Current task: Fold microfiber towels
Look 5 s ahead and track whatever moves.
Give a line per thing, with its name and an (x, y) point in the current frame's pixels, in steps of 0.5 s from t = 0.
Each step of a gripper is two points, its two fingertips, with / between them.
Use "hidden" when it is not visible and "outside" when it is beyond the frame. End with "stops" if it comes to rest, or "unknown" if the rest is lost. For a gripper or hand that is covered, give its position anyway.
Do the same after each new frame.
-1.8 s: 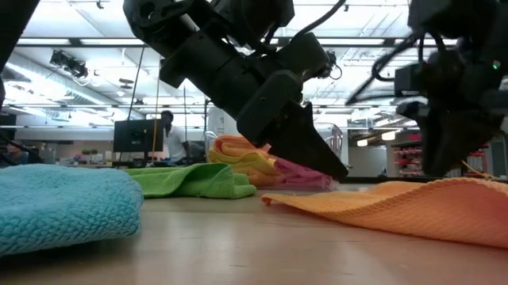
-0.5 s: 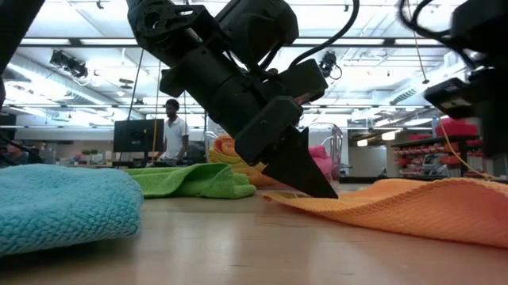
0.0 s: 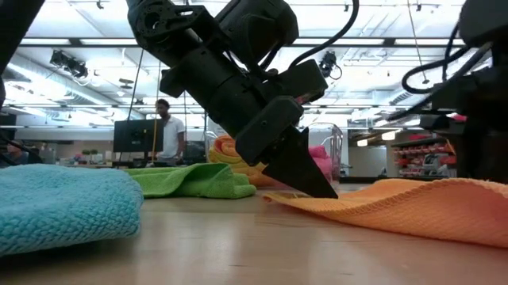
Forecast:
orange microfiber towel: (425, 207) (427, 206) (429, 205) (429, 205) (427, 206) (429, 202) (428, 202) (432, 199) (434, 171) (434, 167) (430, 191)
robot's right gripper: (480, 202)/(467, 198) outside outside (495, 139)/(451, 140) (470, 177)/(410, 184) outside outside outside (491, 108)/(480, 113) (420, 107)/(414, 111) (372, 142)/(369, 142)

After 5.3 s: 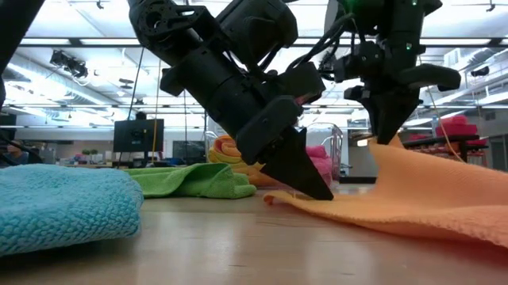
orange microfiber towel: (424, 198) (409, 206) (402, 212) stops
robot's left gripper: (321, 208)/(322, 209) (285, 206)/(286, 207) (263, 204)/(264, 205) (263, 200)/(264, 201) (270, 195)/(272, 197) (272, 193)/(274, 195) (272, 193)/(275, 195) (277, 182)/(281, 185) (356, 124)/(372, 108) (395, 130)/(432, 82) (398, 180)/(444, 141)
robot's right gripper: (382, 147)/(378, 147) (384, 149)/(380, 148) (399, 154)/(381, 154) outside/(465, 164) outside outside outside outside outside outside outside

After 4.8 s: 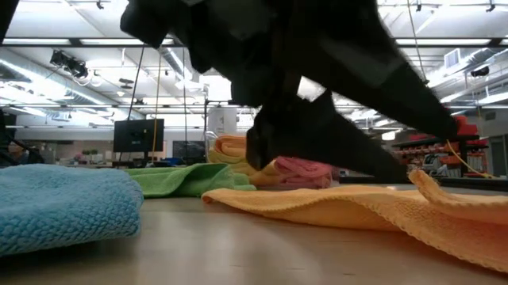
orange microfiber towel: (400, 214) (400, 215) (400, 217) (399, 218) (399, 219) (399, 220) (400, 221) (409, 211) (400, 211) (372, 210) (356, 209)
robot's left gripper: (404, 172)/(453, 129) (406, 203)/(457, 167) (409, 218)/(456, 190) (427, 206)/(432, 204) outside outside outside (400, 129)/(400, 129) (251, 187)/(252, 187) (212, 174)/(212, 176) (219, 175)/(219, 177)
robot's right gripper: outside outside outside outside outside outside outside outside (438, 144)/(433, 141) (404, 151)/(400, 148) (420, 164)/(404, 163)

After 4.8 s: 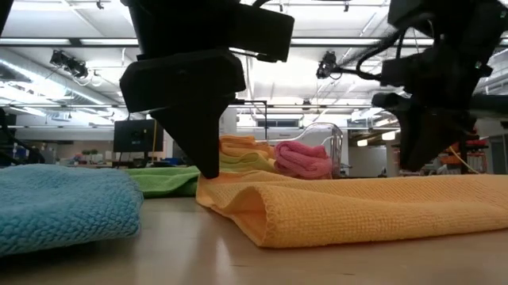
orange microfiber towel: (356, 209) (356, 209) (371, 216) (397, 226) (398, 226) (397, 226) (393, 224) (386, 222) stops
robot's left gripper: (215, 174)/(216, 177) (220, 173)/(221, 178) (204, 165)/(205, 181) (238, 175)/(242, 188) (253, 177)/(261, 188) (267, 211)/(273, 220) (268, 207)/(269, 208) (264, 194)/(265, 194) stops
robot's right gripper: (412, 172)/(405, 169) (464, 151)/(431, 155) outside/(492, 220) outside outside outside outside/(498, 140) outside/(478, 169) (504, 202)/(467, 199) outside outside

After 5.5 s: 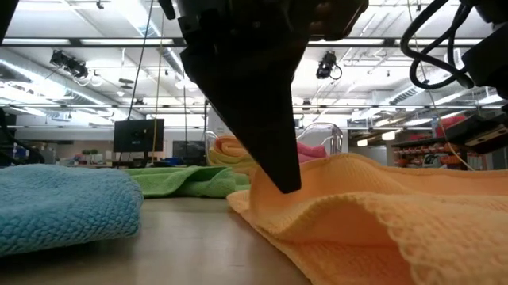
orange microfiber towel: (386, 222) (386, 219) (384, 213) (379, 210) (377, 213) (376, 215) (376, 215) (376, 215) (379, 209) (401, 207) (405, 207)
robot's left gripper: (291, 188)/(295, 190) (278, 180)/(278, 180) (259, 165)/(259, 165) (247, 166)/(247, 166) (253, 165)/(254, 166) (255, 157)/(259, 166) (294, 144)/(296, 154) (297, 149)/(302, 156) (296, 150)/(301, 156) (307, 147)/(312, 154) (305, 182)/(290, 216)
robot's right gripper: outside outside outside (454, 146)/(454, 146) (450, 165)/(449, 165) (460, 167)/(446, 165) outside/(488, 154) outside outside (506, 162)/(490, 155) outside/(494, 129)

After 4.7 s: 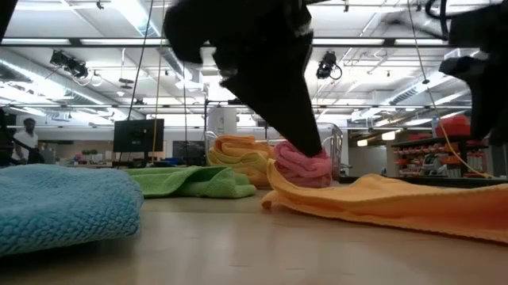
orange microfiber towel: (405, 207) (405, 207) (405, 207) (392, 195) (392, 181) (385, 176) (385, 177) (395, 176) (403, 168) (410, 178) (415, 176)
robot's left gripper: (316, 147)/(317, 156) (298, 176)/(280, 209) (284, 197)/(276, 211) (287, 199)/(287, 200) (309, 136)/(309, 135) (297, 150)/(296, 150) (293, 152)/(292, 152) (303, 150)/(303, 150) (326, 145)/(326, 145) (337, 150)/(337, 150) (334, 159)/(335, 159)
robot's right gripper: (498, 146)/(478, 141) outside/(495, 129) outside/(496, 120) outside/(503, 99) outside outside outside outside outside outside outside

